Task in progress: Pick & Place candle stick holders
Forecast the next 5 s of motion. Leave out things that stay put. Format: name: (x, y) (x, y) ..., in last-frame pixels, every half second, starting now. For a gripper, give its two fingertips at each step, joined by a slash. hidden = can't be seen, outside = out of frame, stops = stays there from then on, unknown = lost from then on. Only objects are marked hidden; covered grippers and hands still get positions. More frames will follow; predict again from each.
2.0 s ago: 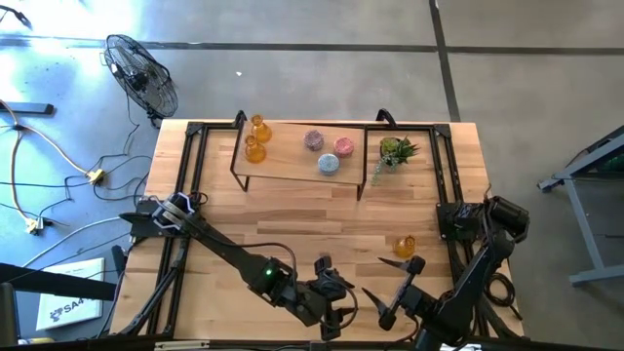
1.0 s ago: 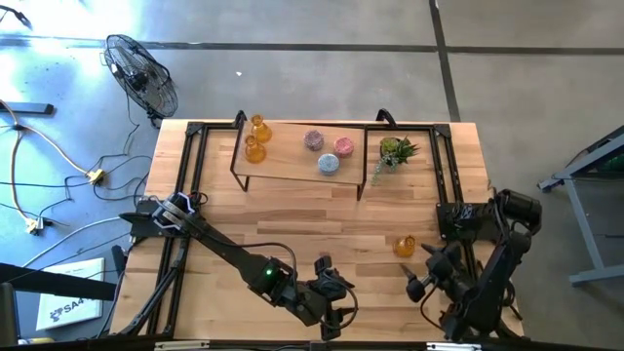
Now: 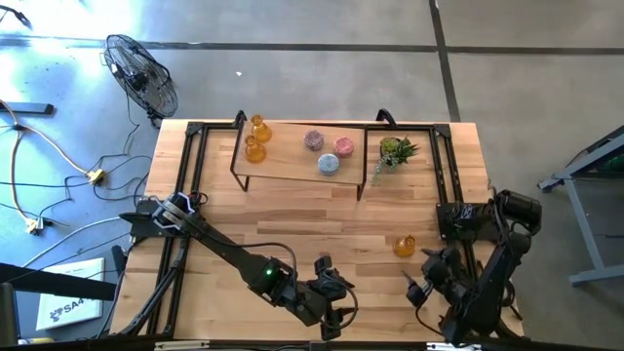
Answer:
amber glass candlestick holder: (405, 247) (405, 247) (405, 247) (405, 247) (405, 247) (405, 246) (407, 245) (404, 248) (392, 258) (372, 278) (361, 290)
robot's left gripper: (355, 288)/(358, 309) (355, 288)/(358, 309) (355, 288)/(358, 309) (355, 288)/(358, 309) (355, 288)/(358, 309) (355, 288)/(358, 309) (355, 288)/(358, 309) (355, 288)/(358, 309) (356, 285)/(358, 306) (352, 280)/(348, 300) (354, 283)/(351, 303)
robot's right gripper: (401, 269)/(419, 248) (403, 253)/(425, 240) (404, 249)/(426, 237) (399, 248)/(422, 236) (398, 246)/(419, 236) (394, 243)/(415, 232) (399, 239)/(408, 234) (397, 239)/(403, 235) (382, 251)/(387, 245) (363, 277)/(367, 269) (353, 290)/(356, 281)

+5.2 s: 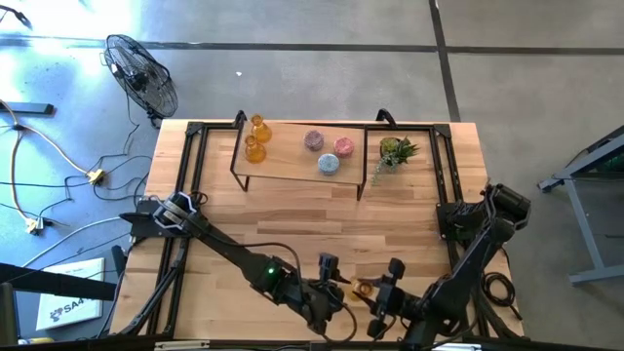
amber glass candlestick holder: (360, 291) (359, 292) (358, 293) (357, 296) (355, 302) (352, 308) (352, 309) (351, 309) (351, 309) (349, 310) (352, 303)
robot's left gripper: (351, 283)/(348, 303) (350, 275)/(348, 296) (347, 274)/(344, 306) (354, 281)/(349, 314) (357, 278)/(353, 310) (358, 285)/(350, 316) (359, 287)/(351, 318) (360, 291)/(351, 319) (363, 294)/(355, 318) stops
robot's right gripper: (353, 289)/(356, 280) (353, 290)/(356, 281) (353, 290)/(356, 281) (346, 295)/(348, 286) (337, 301)/(339, 291) (338, 306)/(340, 296) (338, 307)/(340, 296) (339, 306)/(340, 295) (339, 306)/(340, 295) (339, 314)/(339, 298) (346, 328)/(346, 307)

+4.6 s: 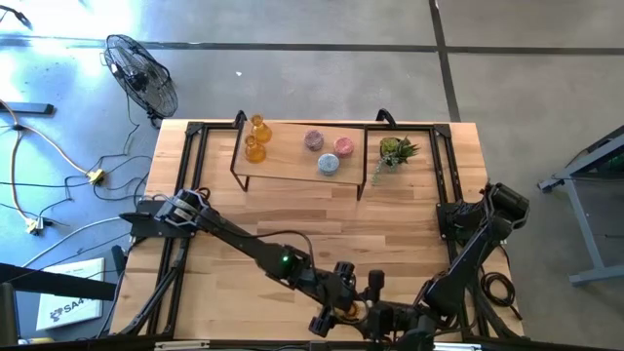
amber glass candlestick holder: (348, 310) (352, 301) (355, 286) (352, 243) (349, 199) (344, 153) (327, 119) (326, 115) (337, 172) (337, 198) (338, 225)
robot's left gripper: (362, 297)/(353, 320) (364, 294)/(355, 317) (366, 283)/(359, 306) (380, 263)/(370, 282) (385, 211)/(362, 226) (373, 156)/(348, 177) (357, 121)/(332, 145) (355, 122)/(331, 141) (363, 184)/(335, 197) (362, 215)/(333, 225) (357, 222)/(328, 229)
robot's right gripper: (338, 318)/(339, 301) (350, 331)/(350, 309) (362, 336)/(363, 314) (384, 345)/(386, 326) (387, 344)/(388, 330) (390, 326)/(392, 316) (397, 306)/(399, 300) (396, 295)/(397, 292) (381, 288)/(382, 286) (344, 245)/(344, 245) (325, 210)/(325, 210)

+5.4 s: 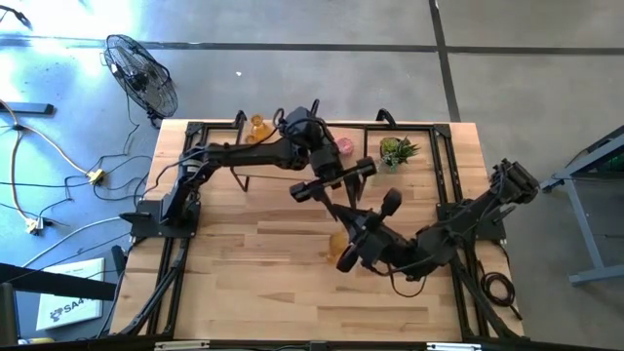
robot's left gripper: (355, 217)/(340, 223) (358, 216)/(338, 222) (365, 208)/(346, 215) (374, 206)/(360, 217) (351, 240)/(343, 256) (340, 226)/(342, 242) (338, 232)/(342, 248) (331, 227)/(338, 248) (311, 218)/(326, 244) (325, 243)/(339, 268) (324, 246)/(334, 272)
robot's right gripper: (326, 207)/(326, 207) (328, 203)/(328, 203) (345, 229)/(345, 229) (376, 276)/(376, 276) (397, 285)/(397, 285) (412, 296)/(412, 296) (415, 305)/(415, 305) (414, 309)/(414, 309) stops

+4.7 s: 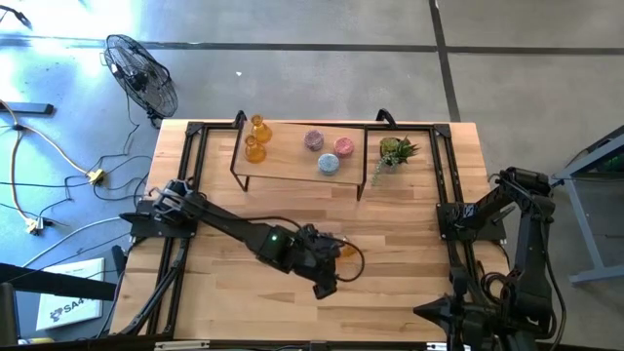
amber glass candlestick holder: (342, 252) (342, 252) (344, 253) (346, 255) (347, 257) (352, 262) (354, 264) (354, 260) stops
robot's left gripper: (329, 247)/(339, 274) (325, 237)/(338, 260) (326, 239)/(340, 260) (330, 241)/(343, 262) (338, 250)/(350, 271) (339, 250)/(348, 273) (337, 255)/(343, 279) (338, 252)/(344, 274) (339, 255)/(341, 262) (327, 264)/(329, 270) (332, 270)/(333, 276)

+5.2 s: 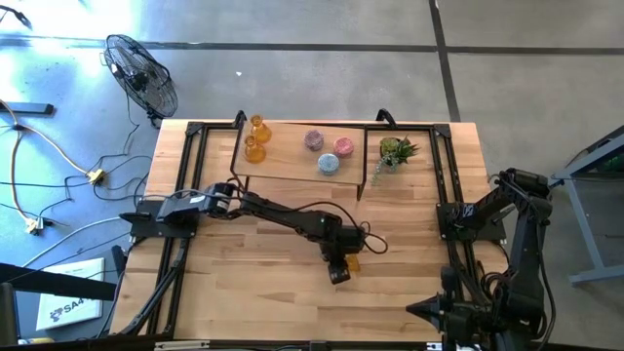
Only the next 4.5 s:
amber glass candlestick holder: (351, 260) (353, 262) (356, 263) (359, 264) (361, 263) (360, 250) (357, 239) (329, 223) (294, 206) (285, 214)
robot's left gripper: (335, 271)/(337, 277) (337, 270)/(338, 277) (342, 271)/(343, 277) (347, 267)/(348, 273) (349, 266)/(351, 273) (350, 251)/(353, 258) (354, 241)/(358, 249) (315, 229)/(321, 236) (287, 220)/(295, 222) (282, 228)/(291, 227)
robot's right gripper: (405, 308)/(405, 308) (410, 323)/(410, 323) (434, 347)/(434, 347) outside stops

